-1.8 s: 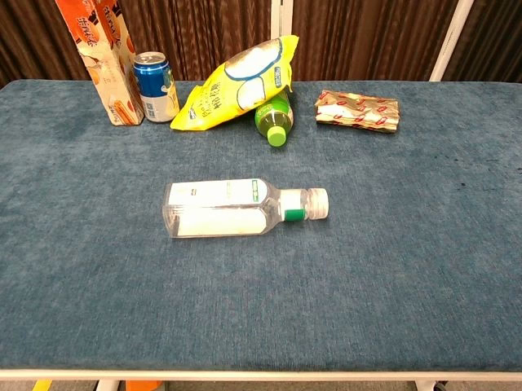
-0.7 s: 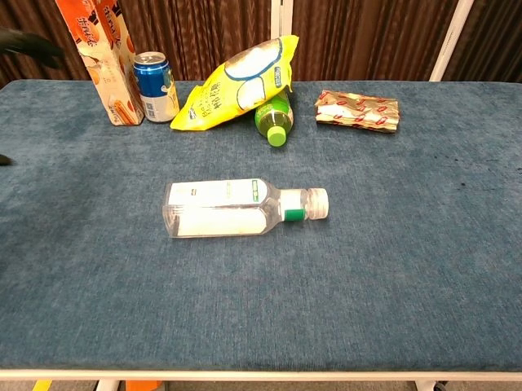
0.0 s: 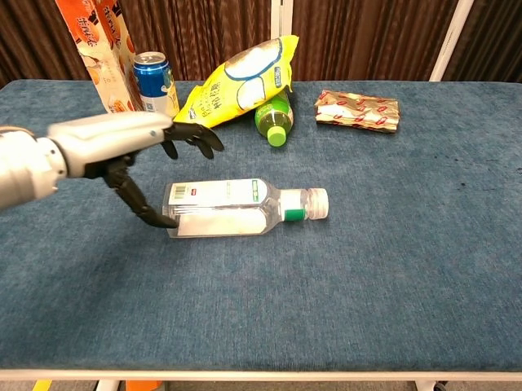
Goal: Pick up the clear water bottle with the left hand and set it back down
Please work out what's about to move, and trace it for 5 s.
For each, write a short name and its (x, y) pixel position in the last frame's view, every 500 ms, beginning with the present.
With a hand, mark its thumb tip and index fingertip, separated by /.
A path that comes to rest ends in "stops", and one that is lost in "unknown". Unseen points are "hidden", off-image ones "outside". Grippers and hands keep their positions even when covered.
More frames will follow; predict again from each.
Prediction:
clear plastic bottle: (237, 207) (237, 206) (250, 185) (281, 118) (298, 85) (302, 85) (302, 87) (303, 86) (303, 85) (303, 87) (303, 82)
white bottle cap: (318, 204) (319, 205) (336, 176) (379, 72) (402, 22) (407, 22) (406, 26) (408, 25) (410, 23) (408, 26) (409, 20)
left robot hand: (177, 224)/(222, 149) (200, 223)/(231, 168) (225, 205)/(246, 158) (250, 150)/(267, 91) (264, 123)/(278, 59) (268, 122)/(283, 58) (269, 123)/(284, 60) (269, 122)/(284, 60) (269, 121)/(285, 58) (270, 123)/(285, 60) (269, 120)/(285, 55)
right robot hand: outside outside outside (482, 74)/(469, 0) (461, 75)/(447, 0) (443, 80)/(428, 0) (440, 79)/(425, 0) (444, 70)/(425, 0) (447, 80)/(428, 0) (449, 76)/(428, 0) (456, 86)/(434, 0)

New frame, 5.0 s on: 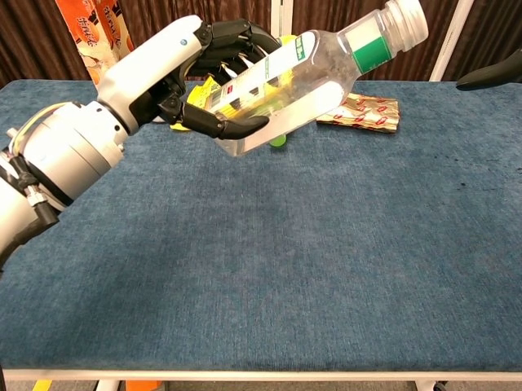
white bottle cap: (409, 20) (407, 28) (409, 25) (411, 23) (411, 24) (415, 19) (414, 21) (421, 12) (423, 10) (424, 13) (428, 7)
right robot hand: (456, 86)/(434, 0) (457, 81)/(432, 0) (458, 79)/(433, 0) (458, 77)/(434, 0) (459, 75)/(433, 0) (460, 70)/(434, 0) (459, 70)/(432, 0) (448, 46)/(422, 0) (436, 37)/(415, 0) (433, 38)/(414, 0) (434, 26)/(418, 0)

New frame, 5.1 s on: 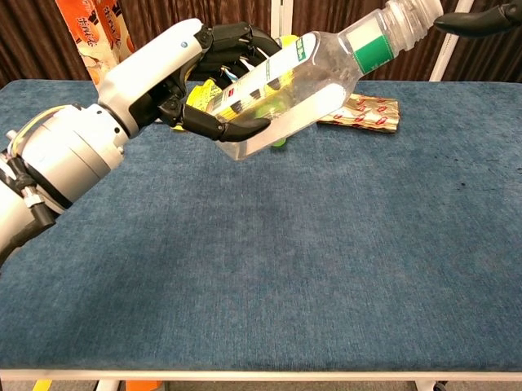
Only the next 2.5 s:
clear plastic bottle: (304, 85) (234, 120) (165, 158) (149, 168) stops
white bottle cap: (429, 5) (455, 18) (421, 110) (381, 178) (370, 199) (366, 211)
left robot hand: (271, 122)/(285, 59) (208, 146)/(223, 93) (140, 168)/(162, 108) (58, 137)/(72, 63) outside outside
right robot hand: (435, 23)/(418, 0) (467, 39)/(442, 0) (434, 126)/(407, 93) (393, 189)/(370, 164) outside outside

